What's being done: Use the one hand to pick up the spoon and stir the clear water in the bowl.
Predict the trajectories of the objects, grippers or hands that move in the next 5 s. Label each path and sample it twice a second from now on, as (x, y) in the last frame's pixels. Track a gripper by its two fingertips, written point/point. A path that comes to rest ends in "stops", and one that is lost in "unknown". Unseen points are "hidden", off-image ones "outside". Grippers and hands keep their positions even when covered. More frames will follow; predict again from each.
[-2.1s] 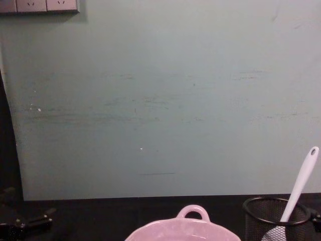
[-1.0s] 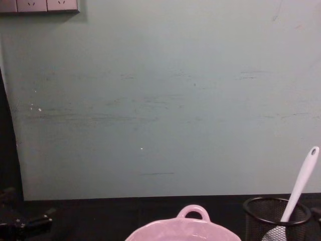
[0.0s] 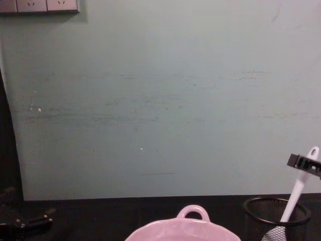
white silicone spatula: (287, 213) (287, 213) (287, 213) (287, 213) (286, 213) (286, 189) (285, 161) (280, 144) (274, 132) (268, 120) (213, 148)
robot's right gripper: (292, 160)/outside (300, 151)/outside (300, 151)/outside (300, 152)/(315, 169) (304, 155)/(309, 160) (303, 136)/(306, 139) (293, 98)/(297, 99) (284, 80)/(288, 80) (285, 80)/(289, 81) (265, 58)/(269, 59) (199, 87)/(203, 87)

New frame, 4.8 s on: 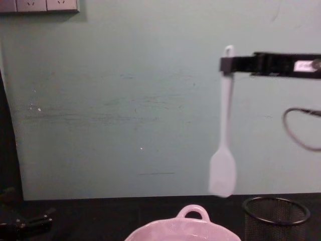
white silicone spatula: (225, 127) (194, 178) (168, 211) (163, 200) (190, 194) (199, 206) (175, 216) (159, 207) (179, 203) (188, 206) (164, 211)
robot's right gripper: (222, 65)/(226, 65) (182, 120)/(186, 118) (164, 150)/(168, 148) (154, 139)/(158, 138) (185, 134)/(189, 133) (196, 146)/(201, 145) (165, 152)/(169, 151) (144, 148)/(149, 146) (176, 141)/(180, 140) (185, 145)/(190, 143) (152, 150)/(156, 148)

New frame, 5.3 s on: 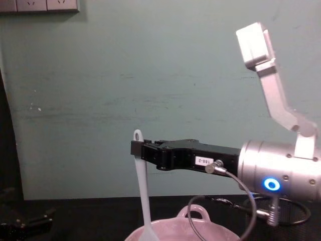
white silicone spatula: (145, 208) (175, 196) (201, 203) (169, 208) (161, 207) (188, 196) (185, 206) (182, 211) (187, 203) (193, 196) (189, 208)
robot's right gripper: (135, 146)/(139, 145) (166, 139)/(170, 138) (189, 144)/(193, 143) (156, 154)/(160, 153) (136, 146)/(141, 144) (178, 139)/(182, 138) (191, 140)/(195, 139) (151, 153)/(156, 151) (138, 143)/(142, 142) (180, 140)/(184, 140) (189, 146)/(193, 145)

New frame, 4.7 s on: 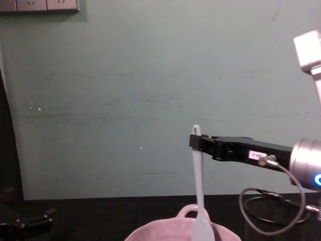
white silicone spatula: (200, 197) (181, 215) (149, 218) (177, 211) (204, 204) (174, 212) (150, 216) (171, 206) (190, 205) (195, 193) (199, 166)
robot's right gripper: (193, 139)/(197, 139) (172, 151)/(177, 150) (134, 153)/(139, 152) (155, 145)/(159, 144) (193, 144)/(197, 143) (162, 155)/(166, 154) (134, 151)/(138, 150) (152, 144)/(156, 143) (186, 144)/(190, 143) (151, 155)/(156, 154) (155, 133)/(159, 133)

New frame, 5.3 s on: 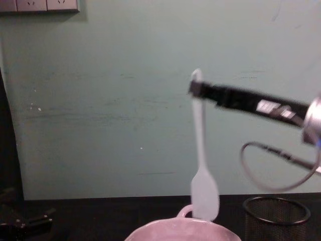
white silicone spatula: (201, 151) (260, 125) (282, 157) (286, 191) (284, 203) (281, 210) (280, 213) (283, 215) (285, 217) stops
robot's right gripper: (193, 87)/(197, 87) (262, 57)/(266, 58) (279, 100)/(284, 101) (290, 129)/(294, 131) (293, 142)/(297, 145) (291, 151)/(294, 154) (289, 154)/(293, 156) (292, 151)/(302, 158) (309, 160)/outside outside outside

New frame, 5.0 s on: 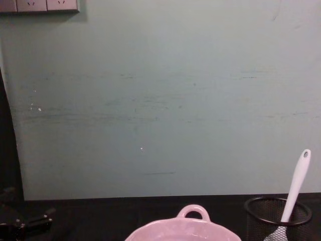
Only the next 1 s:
robot's right gripper: outside (312, 211)/outside (313, 211)/outside

